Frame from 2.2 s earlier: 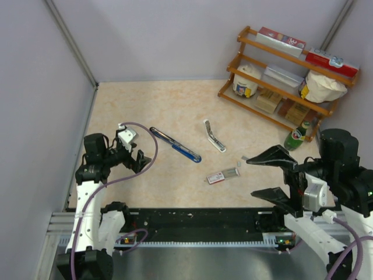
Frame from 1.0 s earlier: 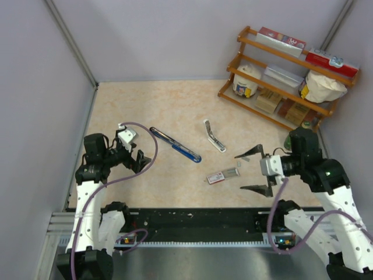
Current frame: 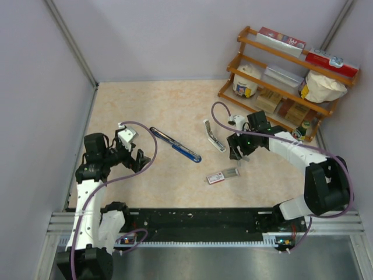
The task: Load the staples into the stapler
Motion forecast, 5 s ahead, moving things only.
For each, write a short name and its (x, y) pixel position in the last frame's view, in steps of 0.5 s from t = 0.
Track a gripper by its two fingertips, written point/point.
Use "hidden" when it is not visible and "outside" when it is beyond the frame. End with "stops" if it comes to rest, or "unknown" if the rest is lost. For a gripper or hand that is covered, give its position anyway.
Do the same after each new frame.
short staple strip: (239, 164) (239, 164) (239, 164) (239, 164) (239, 164) (239, 164) (239, 163) (236, 158) (223, 130) (222, 161) (226, 167)
robot's right gripper: (230, 157)/(240, 151) (233, 161)/(240, 157) (235, 164)/(240, 161) (236, 164)/(240, 162) (236, 164)/(239, 162) (236, 162)/(238, 161) (236, 162)/(237, 162) (235, 156)/(236, 156) (221, 126)/(221, 126) (217, 140)/(218, 139) (224, 146)/(226, 143)

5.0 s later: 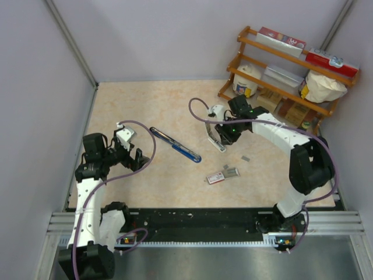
robot's right gripper: (222, 144)/(224, 141) (226, 168)/(227, 164) (224, 163)/(225, 158) (225, 165)/(226, 161) (227, 163)/(228, 160) (232, 157)/(233, 154) (229, 169)/(230, 162) (228, 167)/(229, 160) (227, 164)/(228, 157) (227, 165)/(228, 158) (227, 165)/(227, 162)

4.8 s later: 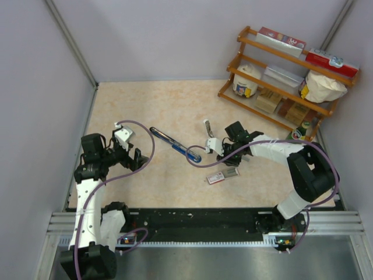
robot's right gripper: (227, 165)/(228, 160) (228, 164)/(228, 162) (229, 162)/(230, 156) (228, 167)/(228, 160) (227, 166)/(228, 161) (227, 164)/(227, 163) (228, 159)/(229, 158) (236, 145)/(237, 142) (236, 146)/(238, 140) (235, 149)/(239, 141) (237, 154)/(241, 139)

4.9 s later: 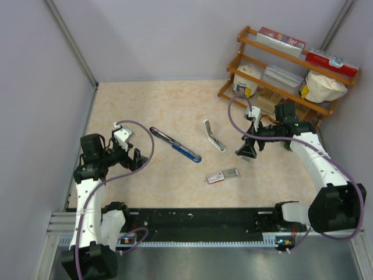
robot's right gripper: (237, 153)/(242, 139) (238, 159)/(240, 139) (239, 159)/(241, 139) (229, 175)/(228, 162) (227, 182)/(227, 179) (230, 190)/(230, 188) (228, 194)/(227, 191) (228, 195)/(227, 192) (227, 192)/(227, 192) (227, 184)/(227, 184) (226, 188)/(225, 186)

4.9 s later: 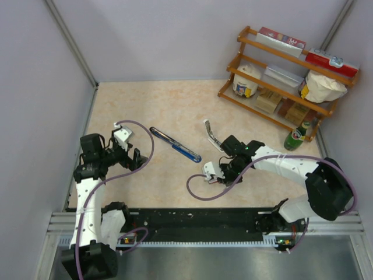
robot's right gripper: (226, 185)/(226, 184) (224, 189)/(223, 187) (224, 190)/(224, 188) (224, 188)/(224, 188) (226, 179)/(226, 177) (227, 189)/(226, 184) (229, 193)/(226, 185) (225, 191)/(223, 186) (223, 189)/(223, 188) (223, 181)/(223, 180) (227, 153)/(228, 151)

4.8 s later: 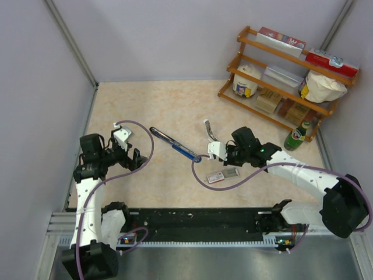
robot's left gripper: (133, 146)/(147, 158) (132, 146)/(147, 158) (132, 146)/(147, 158) (132, 146)/(147, 158) (132, 146)/(147, 158) (132, 146)/(147, 158) (152, 147)/(161, 164) (200, 132)/(205, 146) (218, 139)/(225, 151) (223, 143)/(230, 156) (220, 142)/(229, 155)
robot's right gripper: (226, 159)/(226, 158) (227, 150)/(229, 144) (235, 143)/(235, 142) (232, 153)/(238, 143) (236, 147)/(237, 145) (236, 145)/(237, 143) (228, 153)/(237, 135) (231, 163)/(236, 142) (228, 159)/(234, 138) (228, 156)/(235, 135) (228, 155)/(236, 135)

